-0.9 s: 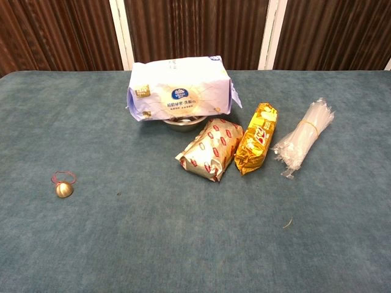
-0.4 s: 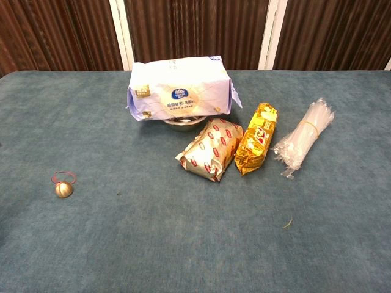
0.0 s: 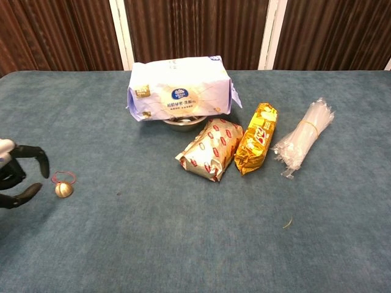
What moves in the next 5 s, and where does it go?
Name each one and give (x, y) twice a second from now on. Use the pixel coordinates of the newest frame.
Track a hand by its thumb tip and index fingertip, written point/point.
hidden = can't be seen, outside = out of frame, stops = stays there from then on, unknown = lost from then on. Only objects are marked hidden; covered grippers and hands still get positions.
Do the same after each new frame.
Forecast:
small brass bell with red string: (64, 189) (64, 189) (65, 189) (65, 189) (64, 189) (61, 183) (59, 171) (60, 171) (62, 181) (63, 186) (62, 186)
five-fingered robot hand: (40, 185)/(46, 176) (56, 182)/(59, 176) (60, 185)/(63, 180) (60, 186)/(62, 181) (59, 185)/(61, 181) (57, 178)/(59, 175) (53, 166)/(55, 163) (56, 166)/(57, 163) (59, 176)/(60, 173) (45, 177)/(59, 150) outside

